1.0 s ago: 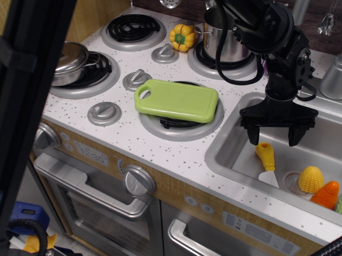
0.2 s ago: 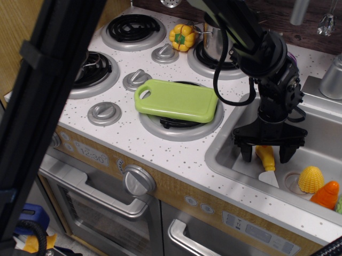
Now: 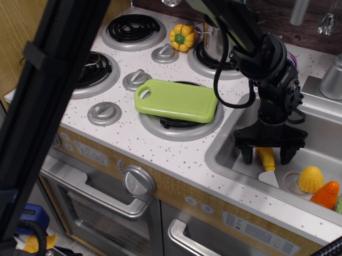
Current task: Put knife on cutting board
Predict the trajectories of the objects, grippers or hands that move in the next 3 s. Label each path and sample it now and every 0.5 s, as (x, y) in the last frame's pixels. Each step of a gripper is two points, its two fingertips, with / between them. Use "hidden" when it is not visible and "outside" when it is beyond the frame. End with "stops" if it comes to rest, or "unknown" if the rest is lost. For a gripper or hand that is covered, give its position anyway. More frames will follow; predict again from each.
toy knife with yellow handle and white blade: (269, 174) (266, 173) (266, 172) (267, 141) (228, 99) (187, 81) (161, 90)
black robot gripper: (248, 163)/(284, 164) (253, 163)/(278, 163) (255, 161)/(277, 163) (257, 124)/(280, 127) (221, 85)/(244, 90) (185, 66)/(206, 72) (161, 75)/(181, 80)

